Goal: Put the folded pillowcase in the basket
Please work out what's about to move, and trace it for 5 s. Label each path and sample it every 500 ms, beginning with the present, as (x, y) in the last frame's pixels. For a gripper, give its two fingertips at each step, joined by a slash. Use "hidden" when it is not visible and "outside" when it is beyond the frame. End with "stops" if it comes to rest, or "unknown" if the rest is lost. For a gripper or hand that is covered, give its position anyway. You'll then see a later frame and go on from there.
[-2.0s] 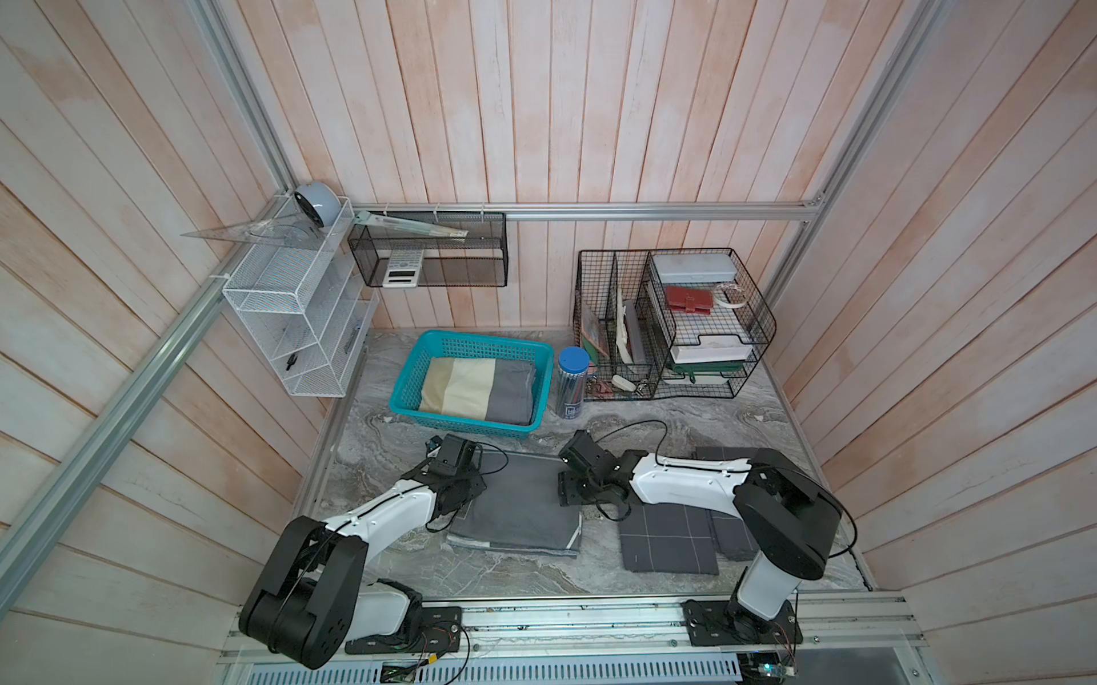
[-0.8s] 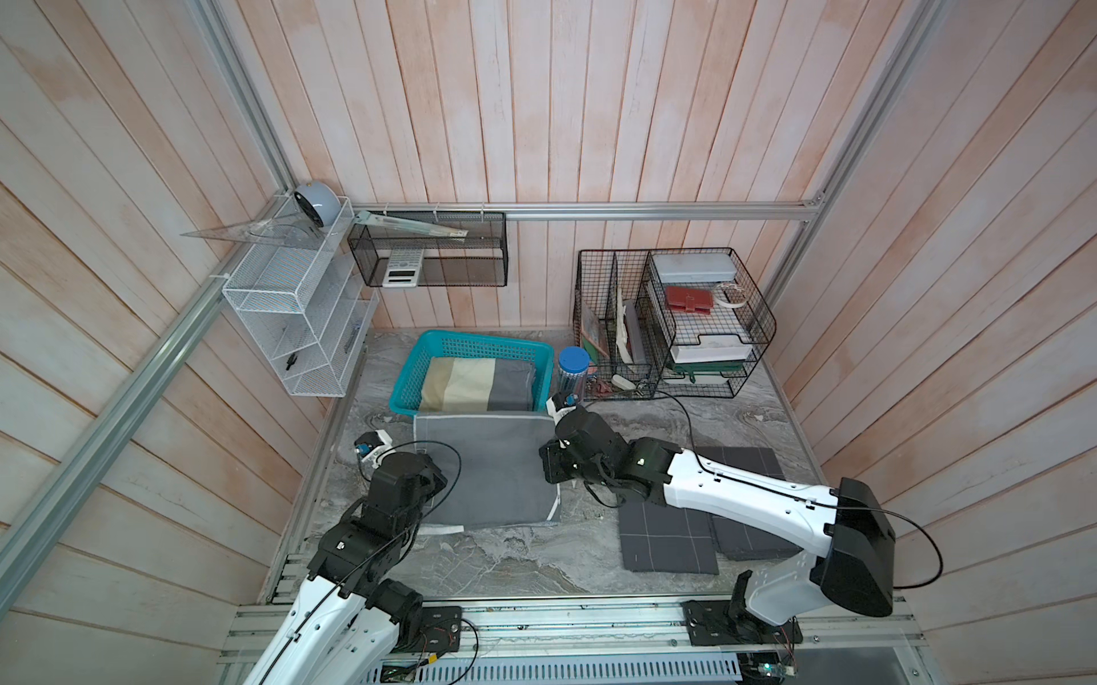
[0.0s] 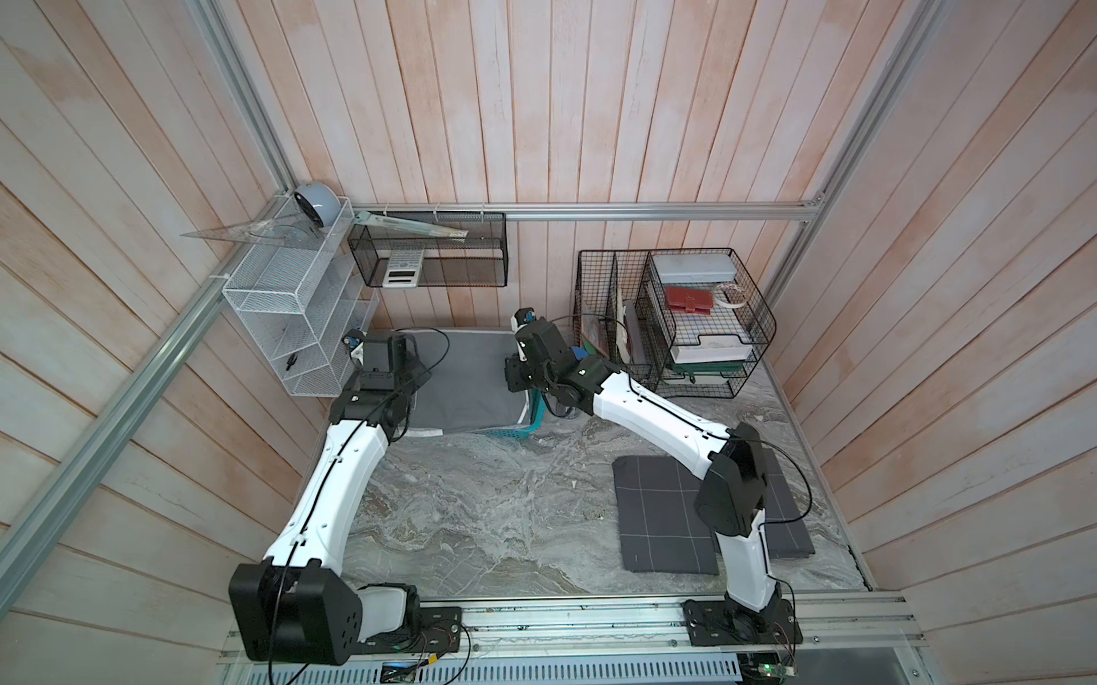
dark checked pillowcase: (665, 514) (665, 514) (665, 514) (665, 514) (665, 514) (665, 514) (665, 514) (665, 514) (638, 522) (633, 524) (605, 519)
robot's left gripper: (404, 371)/(407, 368) (418, 360)/(421, 358) (429, 369)/(432, 367) (430, 374)/(433, 372) (419, 369)/(444, 352) (398, 394)/(433, 365) (431, 470)/(469, 447) (452, 478)/(489, 457) (450, 477)/(487, 455) (454, 481)/(492, 462) (468, 482)/(506, 466)
robot's right gripper: (510, 364)/(512, 363) (510, 359)/(512, 359) (511, 376)/(514, 376) (512, 377)/(515, 376) (509, 375)/(527, 370) (550, 384)/(579, 375) (651, 454)/(683, 455) (636, 456)/(668, 457) (587, 471)/(617, 465) (617, 461)/(649, 460) (592, 479)/(621, 472)

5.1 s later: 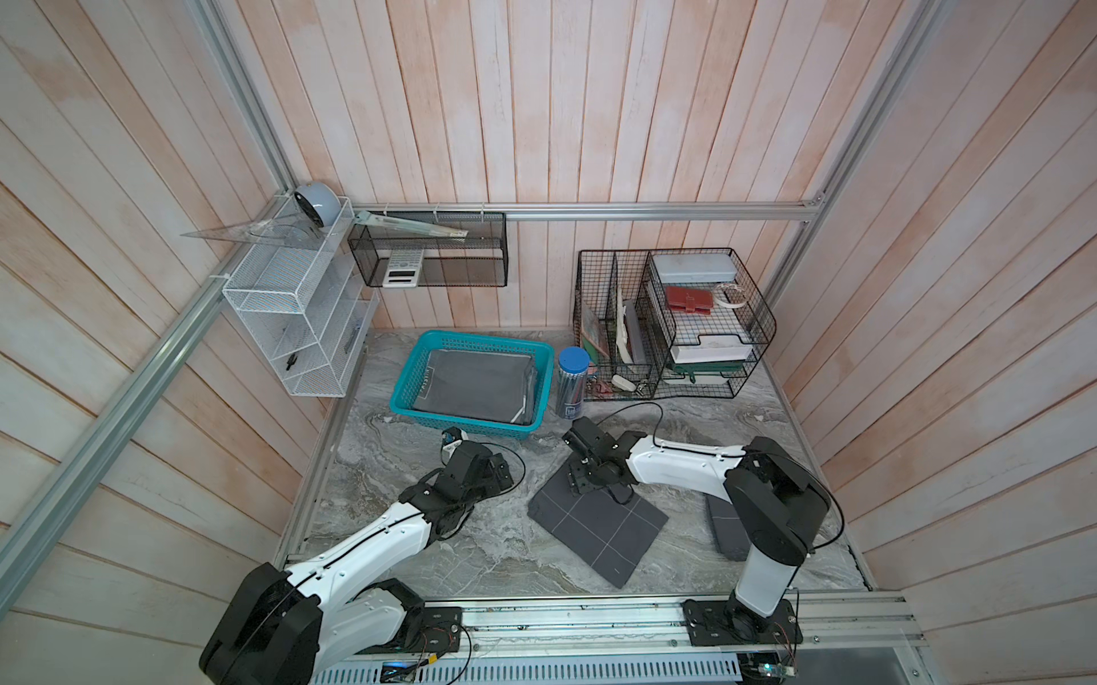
dark checked pillowcase: (598, 517) (592, 516) (586, 515) (574, 509) (568, 509) (567, 509) (566, 510) (549, 487) (514, 433) (484, 387) (474, 376)
robot's left gripper: (468, 482)/(507, 465) (492, 487)/(531, 475) (523, 489)/(560, 483) (505, 510)/(534, 502) (481, 499)/(511, 486) (511, 490)/(533, 483) (524, 488)/(526, 487) (503, 470)/(506, 469) (456, 412)/(459, 410) (424, 374)/(426, 372) (426, 365)/(429, 363)
robot's right gripper: (573, 481)/(601, 472) (589, 486)/(619, 476) (610, 507)/(641, 501) (581, 482)/(611, 475) (617, 479)/(649, 479) (614, 503)/(638, 508) (613, 502)/(615, 502) (600, 476)/(602, 477) (563, 409)/(566, 409) (519, 360)/(521, 360) (508, 355)/(511, 355)

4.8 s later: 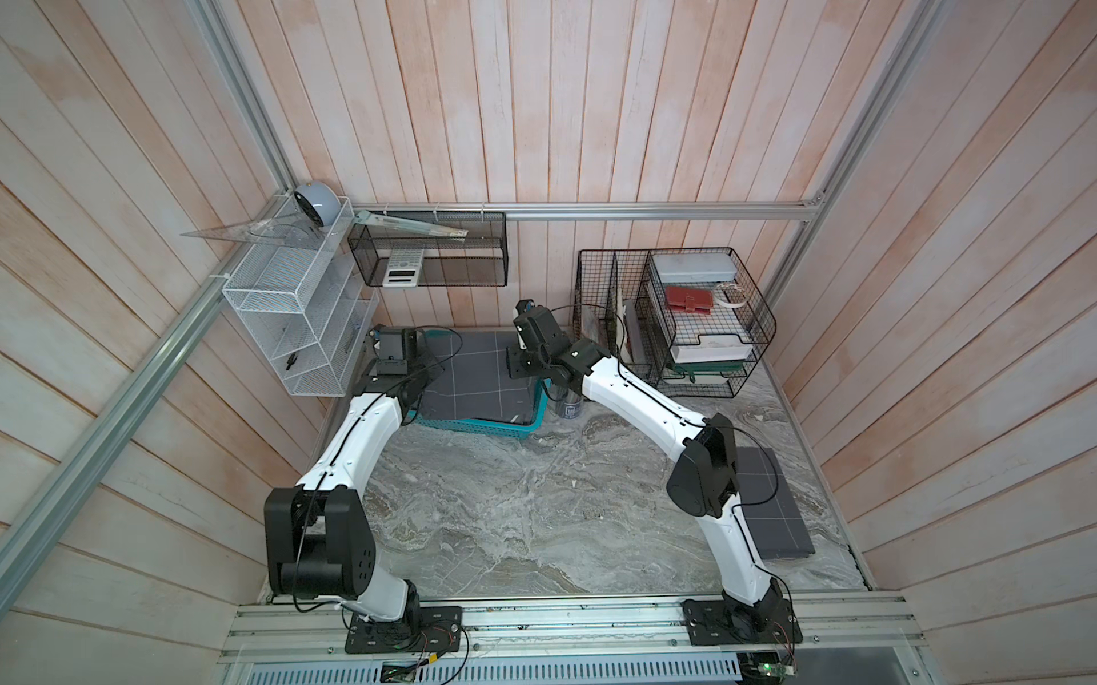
dark checked pillowcase: (751, 502) (751, 502) (751, 502) (751, 502) (751, 502) (751, 502) (751, 502) (743, 496) (695, 487) (684, 483) (653, 482)
robot's left gripper: (425, 367)/(427, 365) (429, 352)/(431, 350) (432, 361)/(434, 360) (423, 374)/(440, 360) (398, 357)/(426, 332) (424, 421)/(453, 396) (450, 472)/(484, 451) (456, 462)/(489, 442) (457, 461)/(490, 440) (457, 468)/(491, 447) (457, 472)/(491, 451)
robot's right gripper: (513, 356)/(515, 356) (510, 362)/(512, 362) (510, 372)/(512, 372) (508, 369)/(523, 367) (505, 349)/(528, 344) (642, 398)/(673, 401) (696, 453)/(725, 471) (677, 446)/(704, 463) (611, 462)/(639, 471) (651, 449)/(681, 462) (613, 469)/(644, 472)

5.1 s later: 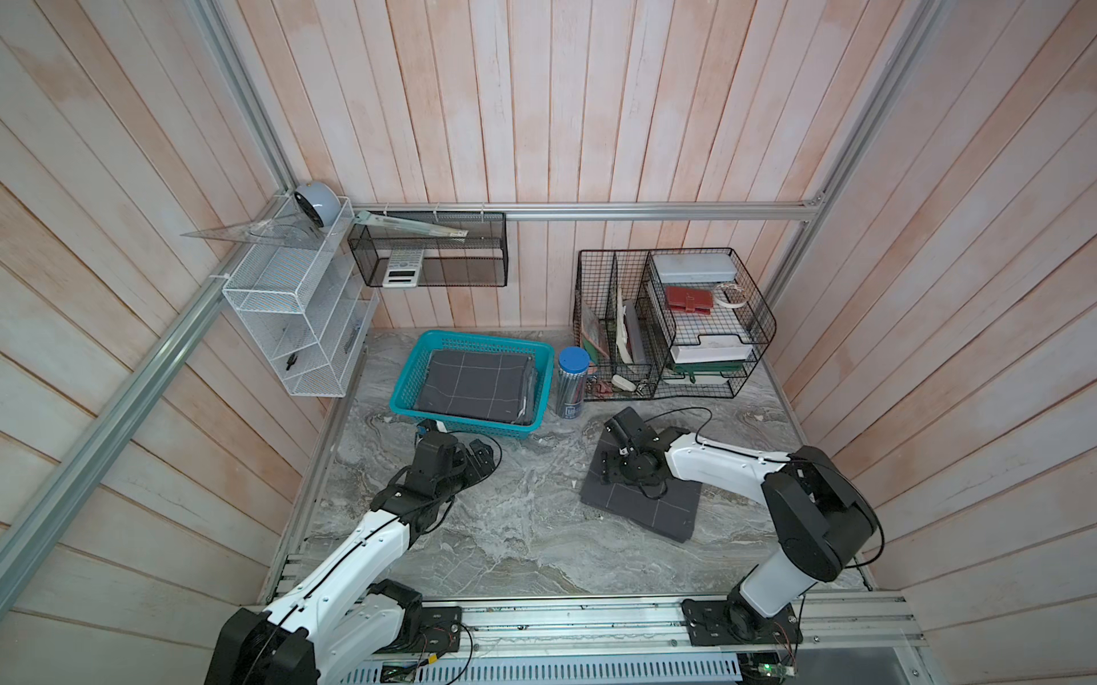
dark checked pillowcase: (644, 481) (628, 488) (611, 495) (595, 502) (595, 502) (592, 503) (585, 502) (567, 493) (536, 451) (488, 385) (471, 374)
robot's left gripper: (457, 471)/(491, 450) (473, 474)/(511, 459) (488, 477)/(528, 466) (497, 485)/(537, 477) (520, 489)/(552, 484) (529, 487)/(552, 483) (542, 484)/(544, 483) (522, 470)/(524, 470) (480, 433)/(482, 432) (429, 364)/(431, 362) (413, 356)/(415, 354)
robot's right gripper: (603, 474)/(634, 475) (633, 462)/(666, 466) (596, 482)/(628, 479) (603, 466)/(637, 464) (635, 482)/(666, 488) (628, 481)/(650, 486) (624, 485)/(628, 486) (609, 476)/(613, 476) (580, 424)/(584, 424) (527, 359)/(531, 359) (498, 347)/(502, 347)

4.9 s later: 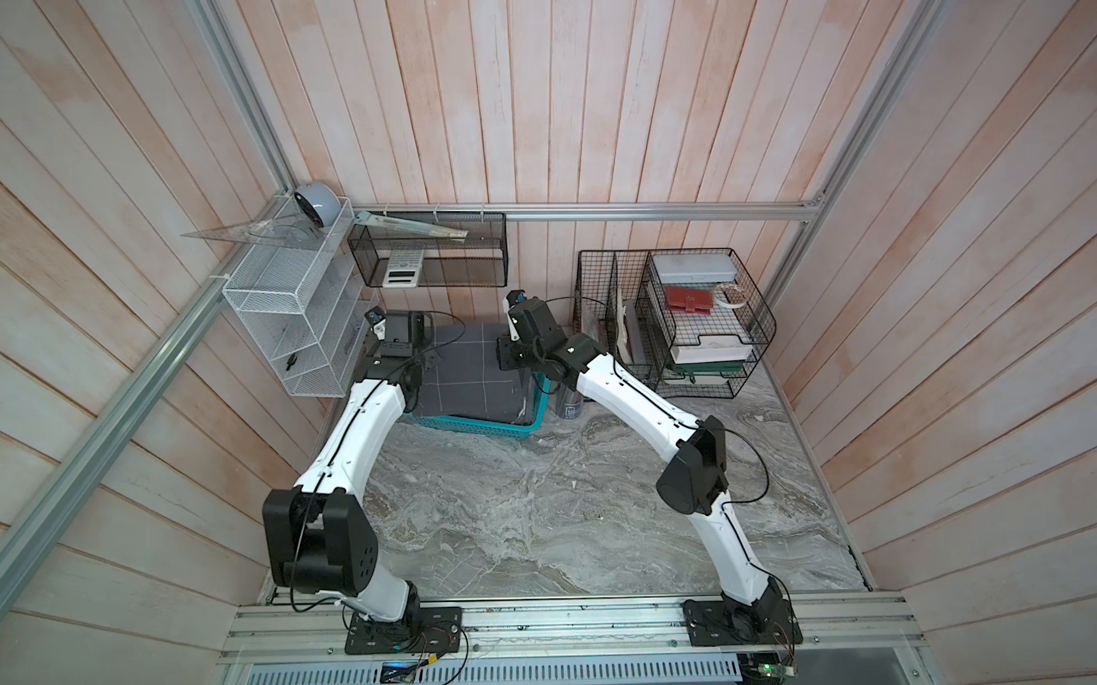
robot's left gripper: (413, 356)/(415, 354) (428, 352)/(430, 351) (428, 364)/(435, 360) (416, 356)/(433, 345) (431, 380)/(447, 368) (428, 383)/(445, 370) (427, 384)/(444, 371) (420, 386)/(437, 373) (381, 392)/(411, 365) (355, 468)/(388, 435) (372, 428)/(413, 409)
robot's right gripper: (499, 347)/(503, 346) (504, 356)/(508, 356) (505, 370)/(509, 370) (498, 371)/(517, 368) (494, 364)/(514, 361) (495, 354)/(518, 350) (485, 368)/(508, 366) (493, 366)/(516, 364) (535, 363)/(572, 354) (686, 411)/(732, 422) (705, 430)/(750, 440)

